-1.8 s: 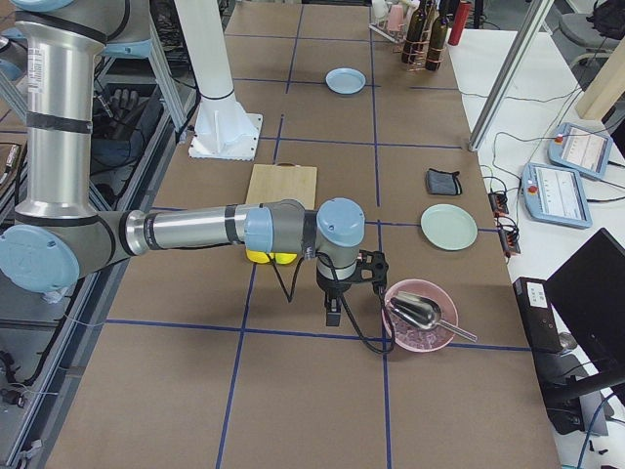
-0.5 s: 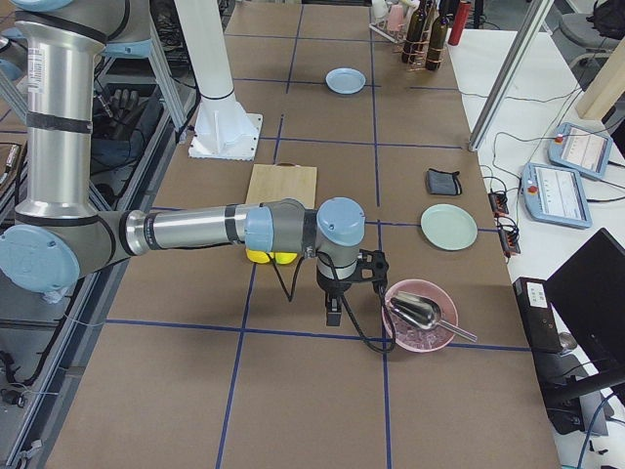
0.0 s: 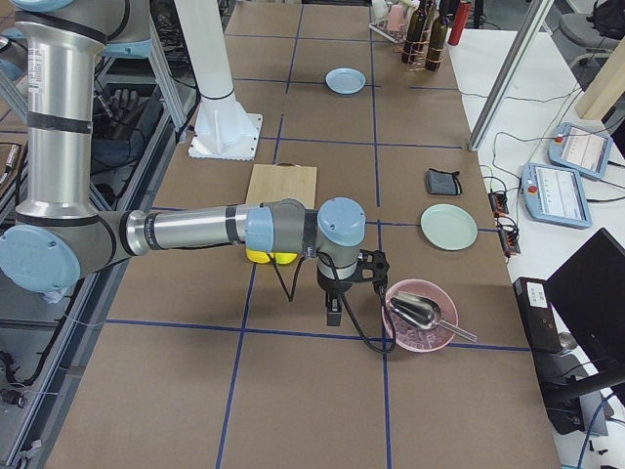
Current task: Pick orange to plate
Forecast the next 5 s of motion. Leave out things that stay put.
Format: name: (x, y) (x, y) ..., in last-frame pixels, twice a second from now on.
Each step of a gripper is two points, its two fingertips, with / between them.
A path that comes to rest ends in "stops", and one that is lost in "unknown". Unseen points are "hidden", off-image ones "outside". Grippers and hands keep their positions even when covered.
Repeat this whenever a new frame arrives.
light blue plate: (346, 81) (346, 81) (346, 81) (346, 81) (346, 81) (346, 81) (349, 83) (354, 85) (356, 98) (355, 120) (353, 140)
robot's left gripper: outside (361, 11)/(351, 17) (353, 41)/(350, 46) (346, 60)/(345, 65) (346, 69)/(346, 73) (346, 71)/(347, 74) (347, 73)/(347, 73) (354, 75)/(354, 75) (359, 99)/(359, 99) (352, 122)/(352, 122) (351, 123)/(352, 124)
robot's right gripper: (332, 287)/(332, 321) (332, 287)/(332, 321) (333, 286)/(333, 320) (333, 286)/(333, 320) (333, 286)/(333, 320) (333, 286)/(333, 320) (333, 286)/(333, 320) (334, 285)/(334, 319) (340, 281)/(342, 315) (342, 277)/(345, 311) (344, 271)/(348, 305)

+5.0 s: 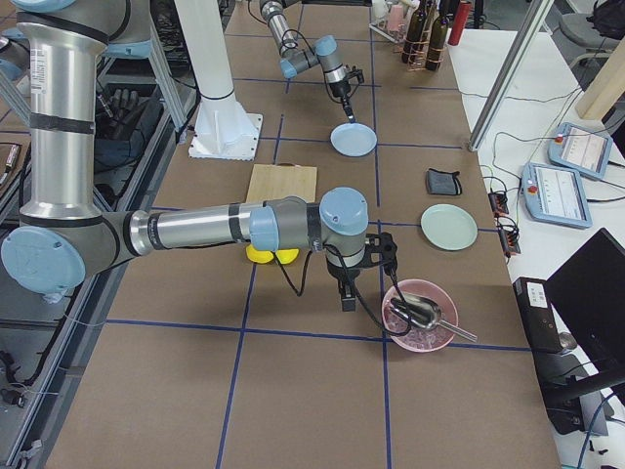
orange: hidden hidden (351, 216) (351, 216) (351, 216) (351, 216) (351, 216) (351, 214) (351, 212) (353, 188) (358, 140)
robot's left gripper: (352, 123)/(352, 124) (357, 100)/(355, 108) (368, 50)/(366, 58) (366, 16)/(362, 25) outside/(345, 4) outside/(336, 3) stops
robot's right gripper: (343, 271)/(347, 305) (351, 261)/(360, 293) (362, 235)/(373, 264) (372, 201)/(383, 228) (376, 176)/(385, 200) (364, 183)/(371, 204) (354, 199)/(360, 218) (350, 208)/(356, 227) (349, 206)/(354, 224) (355, 174)/(359, 189) (359, 132)/(359, 145)

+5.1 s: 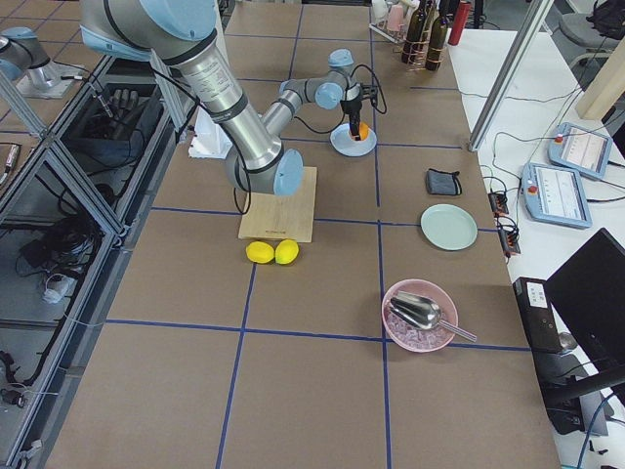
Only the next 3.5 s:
robot's right gripper: (359, 129)/(358, 142) (355, 129)/(353, 140) (356, 128)/(355, 141) (376, 127)/(377, 143) (389, 162)/(399, 181) (378, 242)/(389, 267) (344, 309)/(347, 341) (339, 303)/(341, 336)

